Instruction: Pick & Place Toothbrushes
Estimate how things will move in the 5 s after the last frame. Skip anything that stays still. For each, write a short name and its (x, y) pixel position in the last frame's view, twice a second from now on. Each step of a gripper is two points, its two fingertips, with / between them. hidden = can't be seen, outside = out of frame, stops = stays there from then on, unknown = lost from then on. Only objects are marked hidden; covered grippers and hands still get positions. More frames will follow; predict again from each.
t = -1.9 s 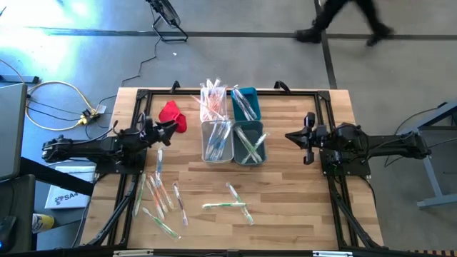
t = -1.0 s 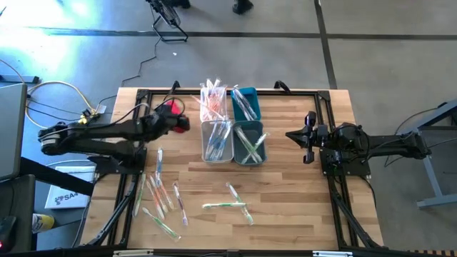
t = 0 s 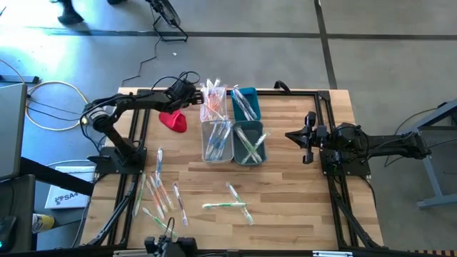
robot's left gripper: (186, 98)/(193, 97) (193, 91)/(200, 90) (194, 89)/(201, 88) (199, 85)/(205, 83) (205, 87)/(211, 87) (206, 101)/(213, 104) (204, 113)/(211, 118) stops

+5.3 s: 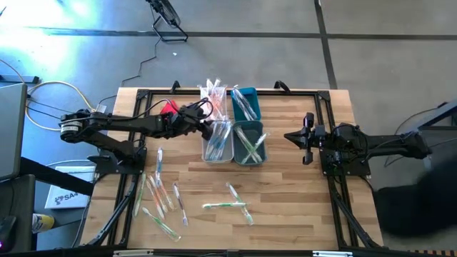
robot's left gripper: (207, 115)/(213, 120) (208, 119)/(214, 125) (201, 133)/(205, 141) (203, 154)/(204, 163) (203, 154)/(204, 162) (210, 159)/(211, 167) (220, 175)/(219, 182) (221, 190)/(220, 197) (224, 196)/(223, 203) (224, 202)/(224, 209) (224, 203)/(223, 208)
robot's right gripper: (284, 135)/(284, 135) (284, 135)/(284, 135) (284, 135)/(284, 135) (284, 135)/(284, 135) (283, 136)/(283, 135) (280, 138)/(280, 138) (278, 139)/(278, 139) stops

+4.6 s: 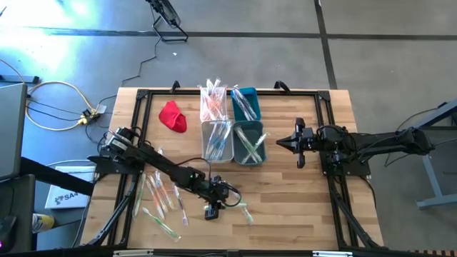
wrapped green toothbrush: (226, 206) (226, 205) (226, 208) (227, 198) (229, 169) (232, 141) (234, 118) (235, 120) stops
robot's left gripper: (224, 202)/(224, 209) (224, 204)/(224, 207) (222, 209)/(222, 209) (221, 197)/(221, 197) (223, 149)/(223, 149) (226, 117)/(226, 117) (228, 120)/(228, 120) (228, 121)/(228, 121) (232, 123)/(232, 123) stops
robot's right gripper: (276, 142)/(276, 142) (276, 142)/(276, 142) (276, 142)/(276, 142) (276, 142)/(276, 142) (275, 141)/(275, 141) (270, 132)/(270, 130) (252, 133)/(254, 122) (236, 125)/(238, 115) (236, 126)/(237, 117) (236, 122)/(236, 121) (236, 122)/(236, 121)

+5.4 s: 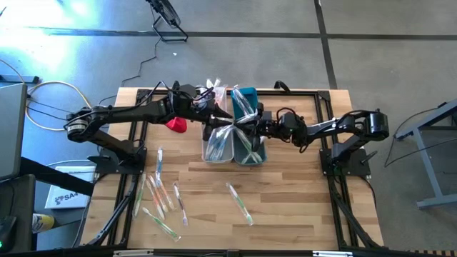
wrapped green toothbrush: (236, 122) (240, 128) (244, 134) (248, 140) (246, 140) stops
robot's left gripper: (232, 118)/(232, 123) (224, 109)/(224, 115) (219, 110)/(219, 116) (218, 112)/(218, 117) (217, 113)/(218, 118) (217, 113)/(217, 118) (217, 113)/(217, 118) (217, 113)/(217, 118) (217, 113)/(218, 118) (209, 117)/(208, 123) (181, 127)/(181, 133)
robot's right gripper: (235, 123)/(235, 122) (244, 120)/(245, 119) (248, 131)/(248, 131) (246, 142)/(246, 142) (245, 142)/(247, 140) (251, 135)/(254, 133) (254, 132)/(255, 129) stops

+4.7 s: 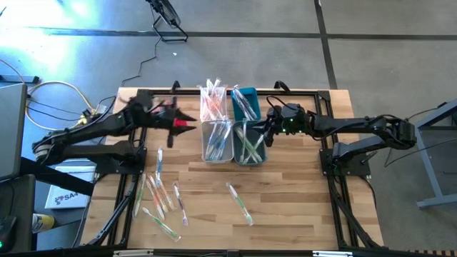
robot's left gripper: (198, 120)/(197, 127) (175, 130)/(175, 136) (171, 140)/(170, 146) stops
robot's right gripper: (253, 128)/(255, 124) (252, 129)/(253, 125) (248, 137)/(249, 133) (242, 147)/(244, 142) (235, 174)/(237, 170) (238, 189)/(240, 186) (230, 196)/(233, 193) (234, 196)/(237, 193) (235, 194)/(239, 187) stops

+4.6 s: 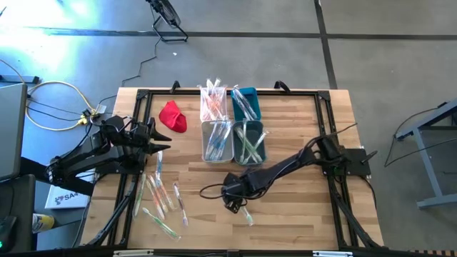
wrapped green toothbrush: (240, 203) (240, 202) (240, 200) (238, 189) (250, 162) (264, 141) (274, 129) (267, 127) (257, 131) (254, 136) (250, 140)
robot's left gripper: (172, 141)/(171, 147) (172, 141)/(171, 146) (172, 141)/(171, 147) (172, 141)/(171, 147) (172, 141)/(171, 147) (172, 141)/(171, 147) (172, 136)/(172, 142) (169, 122)/(171, 127) stops
robot's right gripper: (235, 195)/(239, 188) (236, 194)/(239, 189) (237, 194)/(238, 194) (230, 185)/(230, 185) (237, 154)/(237, 153) (256, 130)/(257, 130) (279, 119)/(279, 118) (258, 118)/(259, 117) (243, 128)/(244, 128) (245, 132)/(245, 132) (244, 133)/(247, 131)

